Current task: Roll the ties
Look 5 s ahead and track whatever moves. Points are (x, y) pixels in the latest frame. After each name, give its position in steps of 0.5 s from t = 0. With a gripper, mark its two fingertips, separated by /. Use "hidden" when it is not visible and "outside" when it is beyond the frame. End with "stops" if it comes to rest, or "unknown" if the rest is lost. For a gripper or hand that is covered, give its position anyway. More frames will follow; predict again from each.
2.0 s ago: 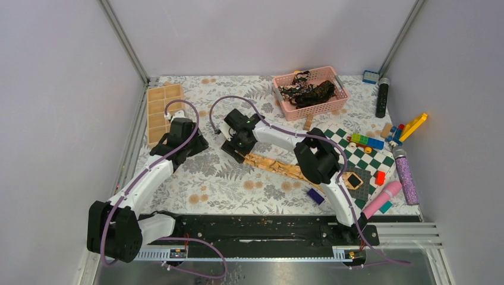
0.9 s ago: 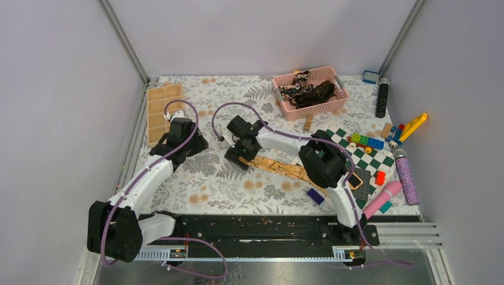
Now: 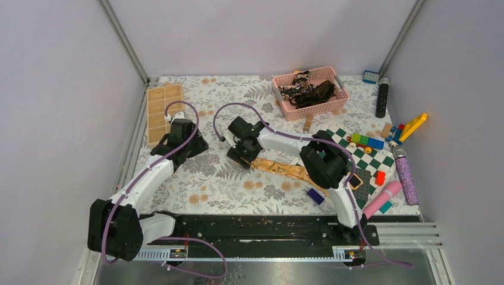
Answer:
robot's left gripper: (199, 148)/(206, 144) (199, 148)/(206, 144) (199, 147)/(207, 144) (199, 147)/(207, 144) (199, 147)/(207, 144) (202, 146)/(210, 142) (219, 147)/(227, 143) (226, 148)/(234, 144) (229, 152)/(237, 149) stops
robot's right gripper: (245, 168)/(253, 156) (247, 166)/(254, 154) (248, 165)/(254, 156) (249, 164)/(253, 158) (246, 169)/(252, 160) (236, 157)/(248, 144) (240, 154)/(244, 154) (245, 156)/(247, 157) (246, 160)/(248, 160) (244, 157)/(249, 159) (246, 154)/(251, 155)

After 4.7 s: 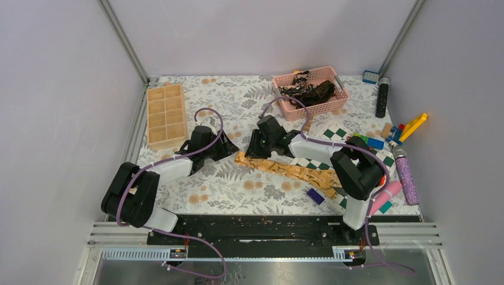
robot's left gripper: (230, 152)/(238, 149) (230, 152)/(238, 149) (232, 155)/(241, 152) (235, 158)/(244, 154) (237, 158)/(245, 156) (240, 159)/(244, 158) (239, 160)/(243, 159) (239, 156)/(243, 155) (233, 153)/(238, 154) (230, 154)/(235, 155) (230, 155)/(234, 157)
robot's right gripper: (246, 155)/(250, 156) (247, 155)/(251, 156) (247, 156)/(251, 157) (248, 157)/(251, 157) (248, 157)/(251, 157) (248, 157)/(251, 157) (249, 151)/(259, 152) (268, 156)/(279, 156) (278, 158)/(290, 159) (284, 161)/(297, 162) (289, 159)/(303, 161)

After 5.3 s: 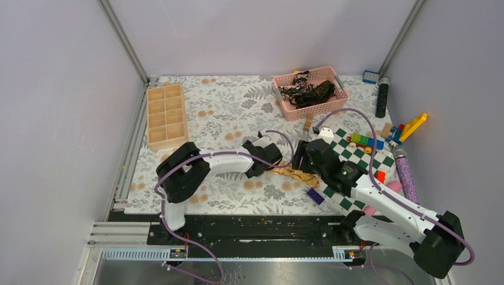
orange patterned tie: (299, 174) (302, 175) (302, 175) (302, 175) (300, 174) (296, 173) (293, 172) (289, 170) stops
robot's left gripper: (232, 156)/(235, 159) (234, 158)/(239, 161) (234, 157)/(240, 162) (238, 159)/(245, 165) (239, 160)/(247, 166) (244, 155)/(253, 161) (244, 153)/(253, 159) (218, 145)/(231, 145) (196, 144)/(209, 139) (197, 148)/(209, 142) (195, 149)/(208, 144)
robot's right gripper: (292, 159)/(306, 161) (295, 161)/(309, 163) (294, 162)/(309, 164) (293, 162)/(308, 164) (292, 162)/(307, 163) (297, 149)/(315, 151) (303, 132)/(323, 134) (292, 129)/(314, 124) (251, 153)/(265, 140) (235, 164)/(243, 148) (233, 164)/(240, 151)

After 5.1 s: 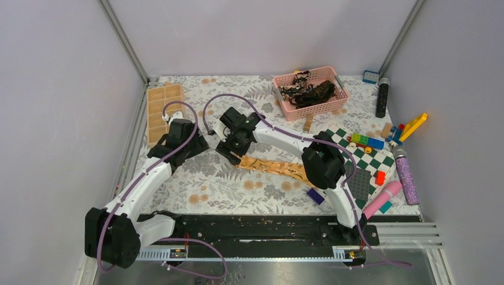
robot's left gripper: (194, 149)/(206, 144) (192, 149)/(204, 143) (192, 150)/(203, 144) (191, 150)/(203, 144) (191, 151)/(203, 145) (200, 148)/(214, 141) (214, 152)/(228, 145) (217, 155)/(230, 148) (223, 157)/(236, 152) (227, 159)/(240, 155) (233, 160)/(243, 157)
robot's right gripper: (233, 164)/(240, 151) (234, 166)/(241, 152) (235, 165)/(241, 154) (236, 164)/(240, 156) (234, 166)/(242, 152) (234, 148)/(247, 141) (242, 154)/(248, 156) (242, 157)/(246, 158) (246, 159)/(249, 160) stops

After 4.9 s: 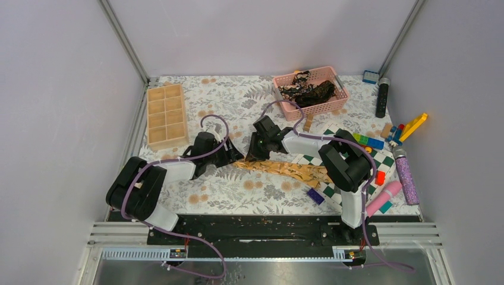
orange patterned tie: (289, 170) (289, 170) (289, 170) (288, 169) (283, 168) (277, 166) (280, 167) (283, 168) stops
robot's left gripper: (233, 160)/(243, 156) (236, 161)/(242, 159) (237, 162)/(242, 160) (233, 157)/(239, 156) (231, 154)/(237, 155) (226, 154)/(232, 155) (226, 153)/(232, 155) (229, 154)/(234, 157) (231, 157)/(236, 160) (233, 157)/(241, 161) (236, 159)/(244, 164)
robot's right gripper: (247, 159)/(250, 160) (247, 159)/(250, 160) (248, 147)/(259, 149) (267, 147)/(279, 148) (277, 148)/(290, 149) (290, 145)/(305, 147) (295, 146)/(311, 148) stops

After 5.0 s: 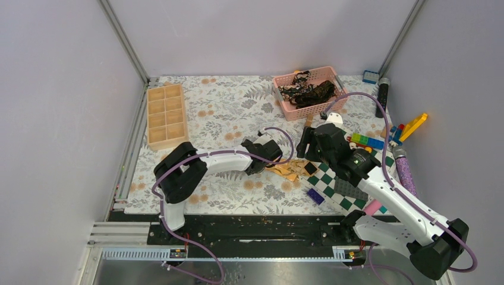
orange patterned tie: (286, 168) (282, 167) (275, 166) stops
robot's left gripper: (236, 159)/(244, 164) (237, 153)/(248, 159) (235, 147)/(247, 151) (215, 146)/(228, 144) (199, 152)/(210, 146) (194, 153)/(204, 146) (193, 153)/(203, 146) (193, 153)/(204, 146) (196, 154)/(207, 147) (203, 153)/(214, 146) (209, 153)/(220, 146)
robot's right gripper: (297, 147)/(314, 149) (299, 138)/(316, 141) (297, 125)/(315, 128) (275, 133)/(288, 133) (237, 143)/(249, 138) (228, 155)/(237, 147) (229, 158)/(238, 152) (231, 157)/(237, 152) (231, 153)/(242, 146) (235, 144)/(239, 144) (236, 153)/(239, 153)

